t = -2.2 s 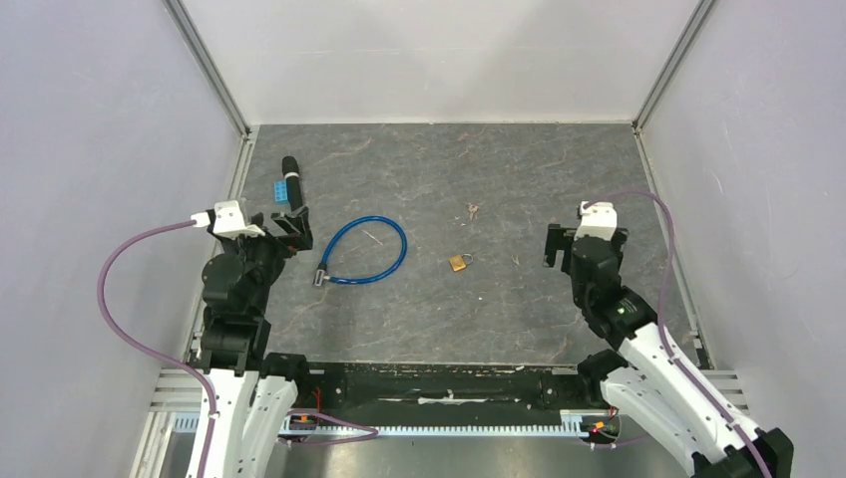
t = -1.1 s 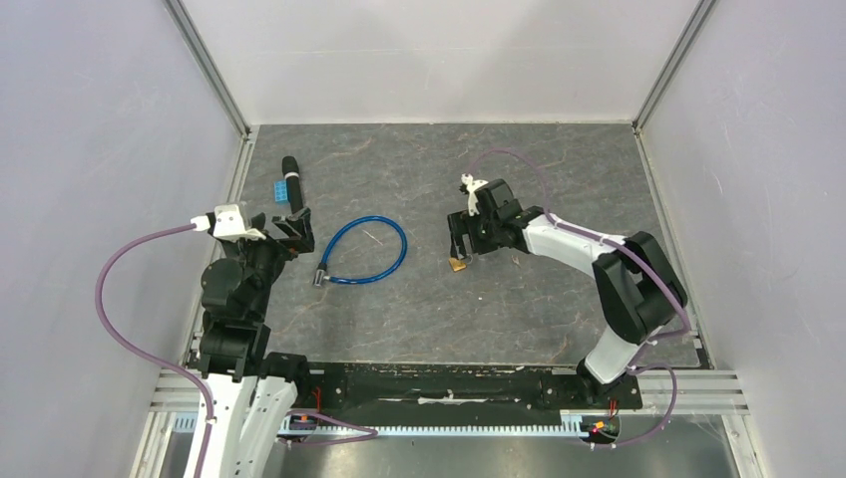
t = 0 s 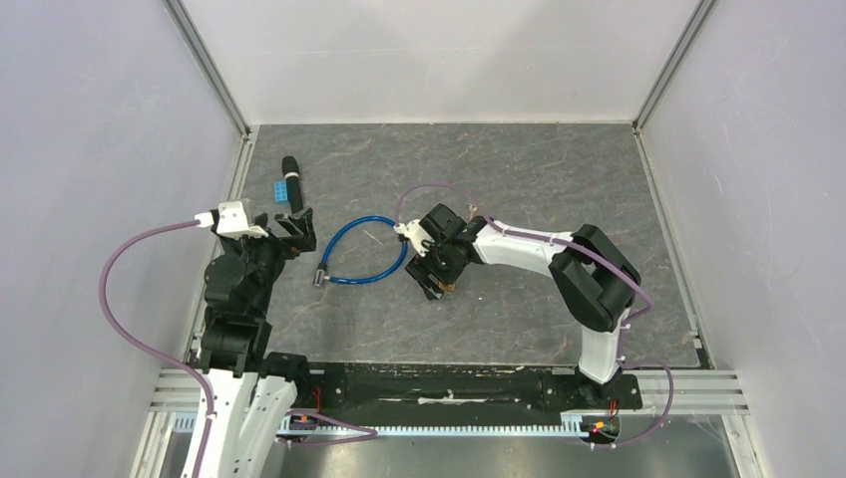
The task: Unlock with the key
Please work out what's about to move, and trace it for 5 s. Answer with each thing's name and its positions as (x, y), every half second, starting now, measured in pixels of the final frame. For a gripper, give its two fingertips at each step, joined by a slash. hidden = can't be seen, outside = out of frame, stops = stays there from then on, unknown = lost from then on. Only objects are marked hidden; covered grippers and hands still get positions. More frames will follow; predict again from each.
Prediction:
robot's left gripper: (268, 212)/(308, 207) (268, 212)/(308, 207) (268, 212)/(308, 207) (269, 212)/(309, 207) (294, 213)/(331, 209) (300, 218)/(335, 213) (296, 217)/(332, 213) (298, 219)/(333, 214) stops
robot's right gripper: (430, 296)/(445, 276) (434, 279)/(456, 260) (433, 287)/(459, 277) (441, 284)/(459, 278) (454, 286)/(477, 277) (463, 286)/(480, 279) (454, 288)/(465, 280) (440, 290)/(450, 281) (448, 273)/(471, 258) (503, 258)/(522, 255) (511, 253)/(516, 253)

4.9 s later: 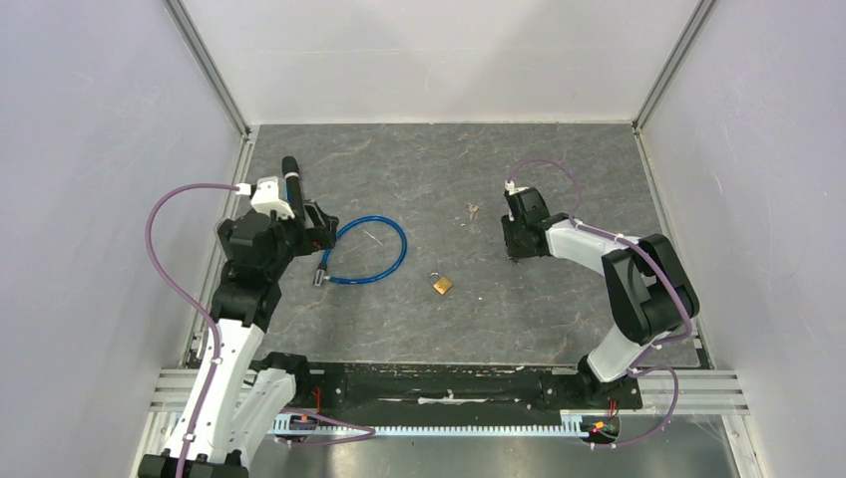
small silver key: (516, 260) (513, 264) (497, 245) (484, 226) (475, 219) (472, 218) (471, 218) (469, 226) (458, 250) (445, 272) (435, 275)
robot's left gripper: (299, 223)/(335, 218) (329, 228)/(363, 227) (405, 228)/(436, 239) (447, 221)/(472, 242) (460, 220)/(479, 242) (468, 219)/(482, 236) (472, 216)/(481, 226) (476, 223)/(476, 223) (460, 249)/(460, 249) (447, 269)/(447, 269) (428, 280)/(428, 280)
robot's right gripper: (511, 254)/(519, 252) (511, 255)/(511, 255) (497, 232)/(497, 232) (486, 213)/(486, 213) (477, 210)/(477, 210) (473, 208)/(473, 208) (471, 208)/(471, 208) (471, 212)/(471, 212) (474, 231)/(488, 215) (459, 269)/(461, 245) (447, 282)/(448, 267)

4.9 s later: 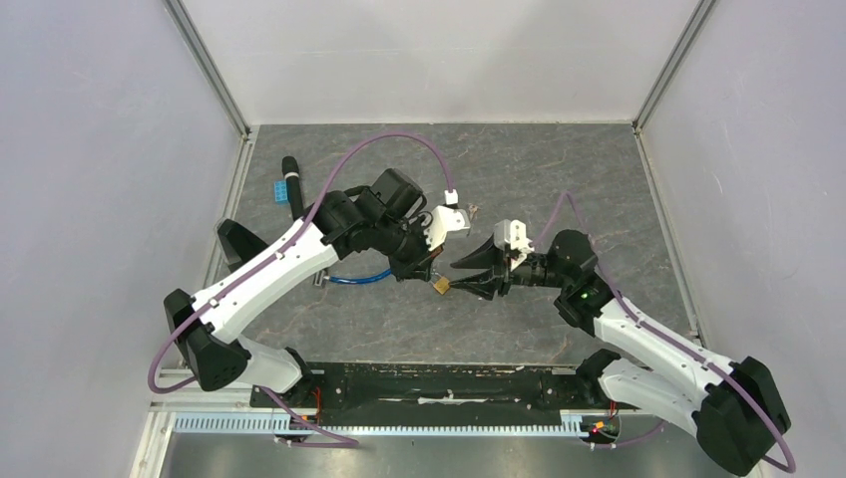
small silver key: (435, 275) (434, 276) (434, 277) (434, 278) (433, 278) (435, 271) (449, 252) (454, 236) (457, 232) (460, 228) (462, 226)
robot's left gripper: (430, 278)/(430, 278) (427, 283)/(427, 283) (429, 287)/(429, 287) (430, 290)/(430, 290) (430, 290)/(430, 291) (418, 259)/(425, 285) (413, 221)/(431, 238) (436, 212)/(445, 225) (447, 218)/(454, 227) (454, 223)/(459, 230) (456, 224)/(457, 226)
robot's right gripper: (450, 282)/(451, 265) (438, 282)/(439, 267) (435, 279)/(435, 272) (434, 278)/(434, 275) (434, 279)/(434, 279) (438, 268)/(438, 267) (458, 248)/(458, 248) (465, 233)/(465, 233) (467, 227)/(467, 227) stops

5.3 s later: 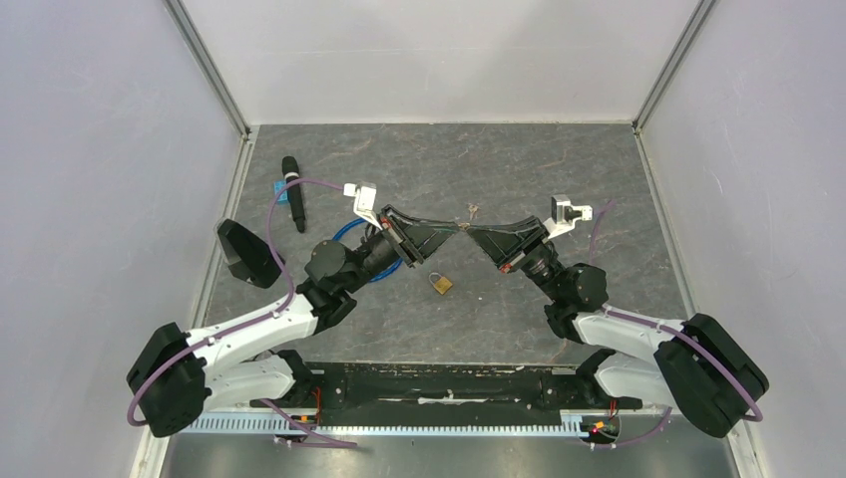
small silver key: (463, 226) (457, 234) (450, 243) (446, 263) (447, 265) (447, 262) (449, 261) (451, 260) (451, 259) stops
robot's left gripper: (457, 224)/(458, 226) (453, 225)/(453, 225) (447, 229)/(447, 229) (444, 260)/(444, 260) (445, 259)/(445, 259) (447, 258)/(447, 258) (449, 258)/(449, 258) (452, 253)/(452, 253) (450, 251)/(450, 251) stops
robot's right gripper: (467, 226)/(467, 226) (465, 234)/(464, 230) (472, 243)/(472, 231) (457, 253)/(454, 243) (449, 264)/(447, 257) (448, 264)/(447, 263) (448, 264)/(447, 261) (447, 266)/(445, 260) (447, 262)/(446, 258) (450, 269)/(446, 255) (454, 267)/(451, 250)

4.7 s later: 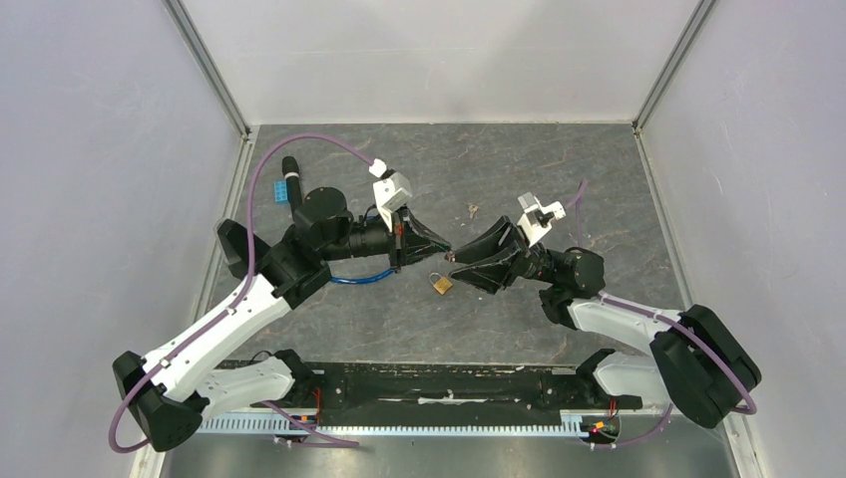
robot's left gripper: (450, 244)/(450, 244) (450, 245)/(450, 245) (451, 242)/(451, 242) (452, 243)/(452, 243) (453, 243)/(453, 243) (453, 244)/(453, 244) (452, 242)/(452, 242) (452, 241)/(452, 241) (452, 243)/(452, 243) (450, 244)/(450, 244) (441, 223)/(450, 238)
robot's right gripper: (450, 271)/(446, 255) (457, 261)/(456, 248) (458, 254)/(457, 241) (455, 250)/(455, 241) (454, 252)/(453, 248) (453, 250)/(453, 250) (453, 250)/(453, 248) (453, 252)/(453, 247) (450, 251)/(450, 246) (449, 250)/(449, 250) (455, 243)/(455, 243)

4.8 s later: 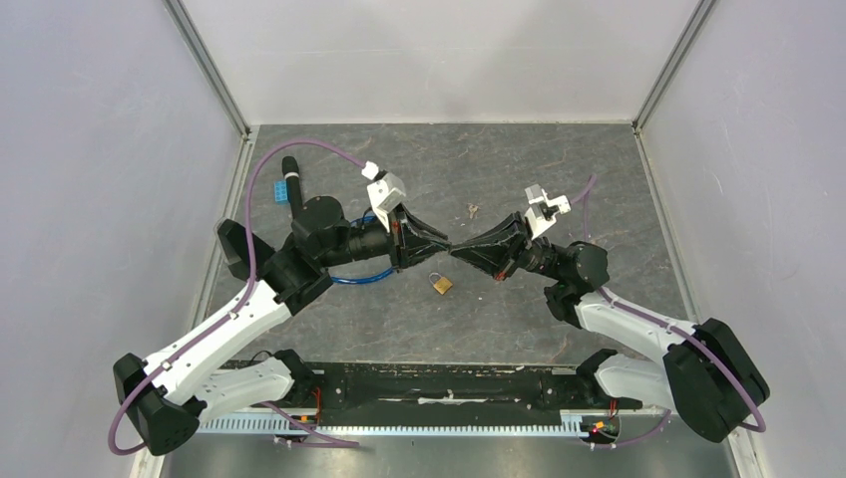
brass padlock: (442, 284) (442, 284) (442, 284) (442, 284) (440, 284) (437, 285) (437, 281) (438, 271) (440, 266) stops
small silver key: (447, 248) (460, 246) (471, 270) (478, 281) (476, 287) (471, 292) (467, 290) (458, 284) (451, 279) stops
robot's left gripper: (448, 236)/(450, 242) (418, 213)/(439, 222) (406, 269)/(433, 261) (422, 291)/(447, 280) (425, 293)/(447, 283) (432, 291)/(445, 284) (431, 287)/(444, 280) (433, 276)/(444, 265) (437, 271)/(447, 259) stops
robot's right gripper: (450, 248)/(450, 248) (462, 240)/(462, 239) (472, 262)/(472, 262) (482, 277)/(482, 277) (480, 282)/(480, 282) (472, 287)/(472, 287) (470, 289)/(470, 289) (461, 284)/(461, 284) (453, 282)/(453, 282) stops

